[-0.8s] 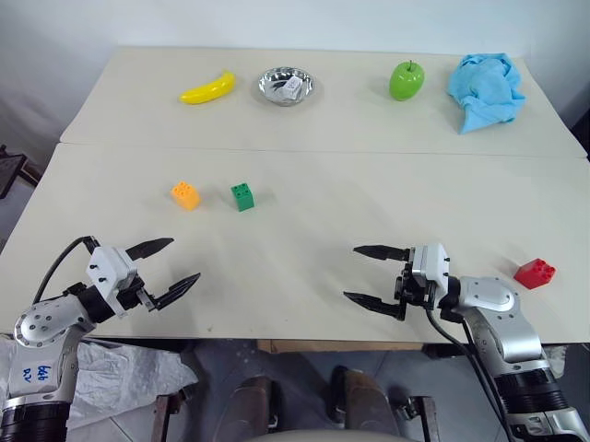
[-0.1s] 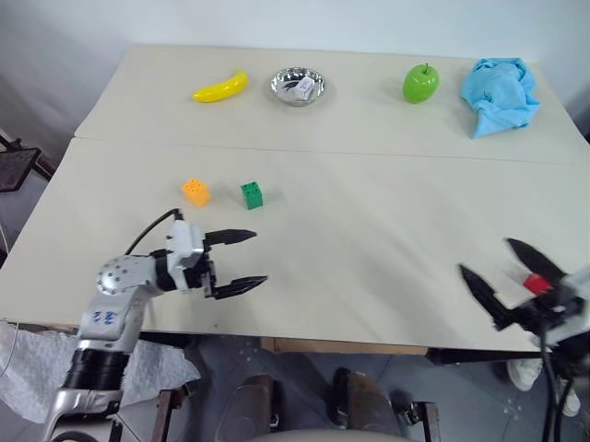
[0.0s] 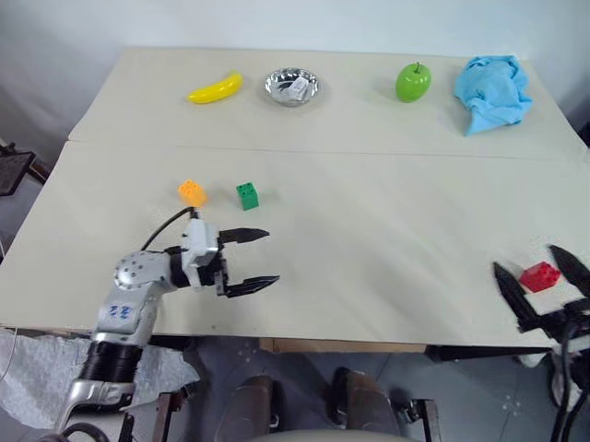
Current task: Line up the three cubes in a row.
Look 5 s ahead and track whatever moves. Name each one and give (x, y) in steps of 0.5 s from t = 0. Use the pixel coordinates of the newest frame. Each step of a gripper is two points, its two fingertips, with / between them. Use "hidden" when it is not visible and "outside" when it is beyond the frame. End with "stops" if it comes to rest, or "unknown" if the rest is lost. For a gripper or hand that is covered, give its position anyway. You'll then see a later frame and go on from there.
red cube: (539, 276) (539, 277) (533, 274) (495, 251) (436, 242) (363, 242) (346, 241) (350, 242) (356, 243) stops
left gripper: (270, 234)/(280, 277) (287, 238)/(296, 281) (294, 242)/(303, 286) (287, 240)/(297, 284) (266, 243)/(277, 285) (235, 248)/(249, 289) (168, 260)/(198, 286) (173, 238)/(211, 255) (218, 206)/(254, 216) (235, 193)/(271, 197) (242, 192)/(269, 196)
right gripper: (549, 245)/(493, 262) (546, 257)/(520, 272) (536, 263)/(525, 275) (495, 245)/(484, 256) (437, 236)/(431, 252) (368, 233)/(368, 258) (382, 235)/(379, 274) (400, 234)/(388, 277) (390, 233)/(376, 275) (381, 235)/(367, 278) (379, 236)/(366, 279)

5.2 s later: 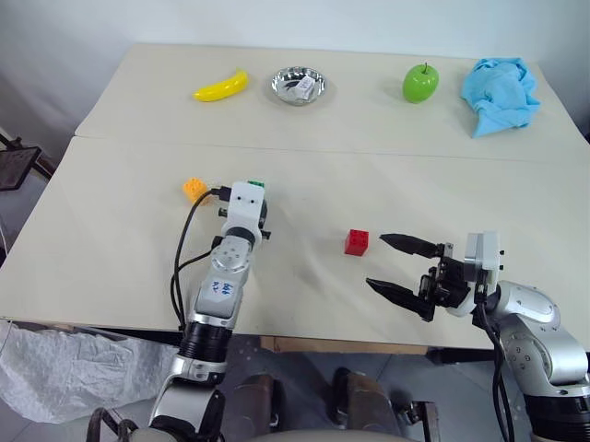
green cube: (255, 193) (262, 210) (305, 239) (312, 240) (310, 237) (299, 238) (303, 238) (301, 239) (302, 239) (303, 238) (308, 238)
orange cube: (195, 192) (201, 191) (192, 192) (200, 190) (195, 191) (182, 196) (187, 194) (184, 196) (208, 211) (231, 227) (254, 233)
left gripper: (244, 194)/(263, 197) (258, 209)/(272, 223) (304, 232)/(307, 251) (311, 230)/(311, 253) (298, 221)/(299, 259) (239, 230)/(250, 269) (184, 214)/(207, 240) (155, 192)/(186, 209) (191, 206)/(211, 224) (226, 220)/(236, 240) (254, 226)/(259, 246)
right gripper: (379, 237)/(365, 279) (395, 248)/(378, 288) (413, 258)/(396, 299) (411, 262)/(393, 304) (407, 257)/(388, 299) (388, 237)/(372, 282) (371, 231)/(358, 278) (359, 226)/(348, 274) (367, 229)/(353, 276) (376, 233)/(359, 279) (381, 236)/(361, 281)

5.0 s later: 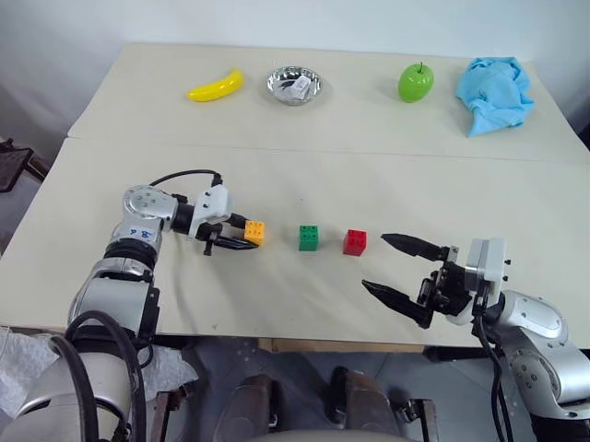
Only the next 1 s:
left gripper: (254, 226)/(259, 246) (262, 223)/(266, 248) (226, 212)/(229, 248)
right gripper: (381, 236)/(361, 281) (383, 238)/(364, 283) (401, 240)/(384, 286)

